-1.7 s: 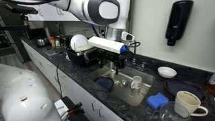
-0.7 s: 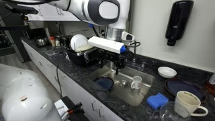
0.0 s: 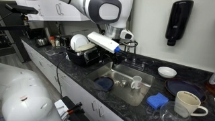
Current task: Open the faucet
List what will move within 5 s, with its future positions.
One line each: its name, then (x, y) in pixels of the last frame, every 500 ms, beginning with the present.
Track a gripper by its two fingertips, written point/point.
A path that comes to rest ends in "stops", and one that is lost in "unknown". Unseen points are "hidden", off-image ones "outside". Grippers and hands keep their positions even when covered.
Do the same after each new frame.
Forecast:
gripper: (113, 67)/(101, 60) (119, 57)/(112, 48) (123, 57)/(120, 48) (124, 57)/(122, 48) (130, 57)/(132, 48) (135, 57)/(138, 48) (135, 56)/(138, 48) (139, 56)/(142, 48) (145, 57)/(149, 50) stops

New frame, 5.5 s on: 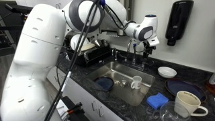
gripper: (146, 60)/(150, 54) (150, 63)/(155, 57) (149, 65)/(153, 61) (151, 63)/(153, 62) stops

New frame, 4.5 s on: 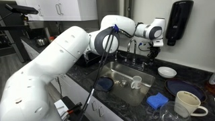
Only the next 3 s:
chrome faucet handle: (147, 64) (147, 64) (147, 64) (147, 65) (141, 66) stops
gripper: (152, 62)/(152, 62) (151, 62)/(152, 62) (151, 63)/(152, 62) (150, 63)/(151, 62) (143, 65)/(144, 64) (140, 73)/(140, 73) (146, 74)/(146, 73)

